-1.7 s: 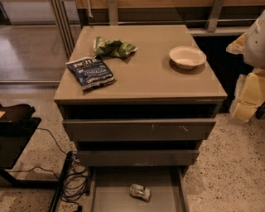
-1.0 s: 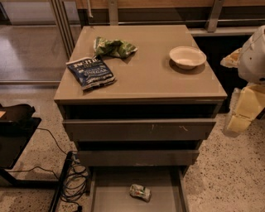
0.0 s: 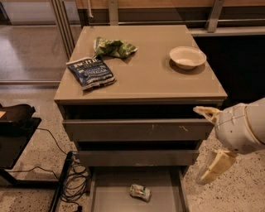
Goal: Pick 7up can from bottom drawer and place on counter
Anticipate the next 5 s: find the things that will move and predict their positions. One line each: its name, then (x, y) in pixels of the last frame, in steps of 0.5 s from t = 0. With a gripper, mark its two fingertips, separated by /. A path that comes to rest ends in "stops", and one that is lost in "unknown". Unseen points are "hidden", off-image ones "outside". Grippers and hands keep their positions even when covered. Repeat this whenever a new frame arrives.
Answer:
robot gripper: (194, 109)/(200, 182) (189, 118)/(193, 187) (184, 127)/(186, 192) (180, 136)/(180, 197) (176, 146)/(175, 201) (173, 155)/(169, 205) (171, 159)/(167, 207) (170, 159)/(164, 205) (166, 159)/(159, 202) (163, 161)/(155, 202) (159, 164)/(152, 205)

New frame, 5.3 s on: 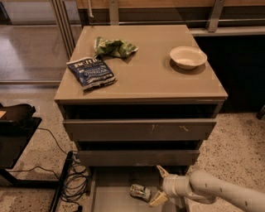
robot gripper: (157, 166)/(150, 205) (155, 170)/(148, 208) (153, 174)/(146, 210) (151, 177)/(143, 210) (149, 179)/(140, 210) (147, 180)/(138, 210) (145, 181)/(136, 207) (141, 185)/(136, 202) (141, 186)/(137, 200) (144, 186)/(139, 200) (148, 183)/(143, 198)

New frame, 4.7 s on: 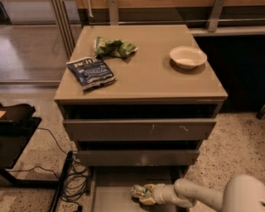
crushed silver 7up can: (142, 193) (147, 189) (152, 186) (158, 180) (161, 176) (162, 173) (166, 166) (170, 158) (172, 153) (174, 147) (173, 130)
robot gripper: (145, 185)/(140, 200) (149, 181)/(145, 197) (154, 177)/(151, 194) (160, 171)/(158, 189) (163, 167)/(160, 185) (164, 164)/(161, 183) (168, 156)/(166, 176) (172, 147)/(170, 169) (174, 141)/(172, 165) (176, 135)/(175, 160) (174, 117)/(174, 143)

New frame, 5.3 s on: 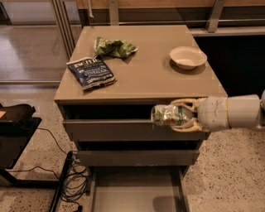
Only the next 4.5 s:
crushed silver 7up can: (171, 116) (164, 93) (161, 81) (160, 74) (159, 66) (155, 62) (149, 63) (147, 64) (146, 65) (146, 66)
robot gripper: (171, 102)/(172, 128) (166, 79)/(168, 106) (165, 68)/(165, 94) (166, 63)/(162, 87) (167, 57)/(160, 81) (163, 54)/(154, 75) (157, 55)/(148, 75) (154, 57)/(145, 75) (153, 57)/(145, 76) (153, 58)/(143, 77)

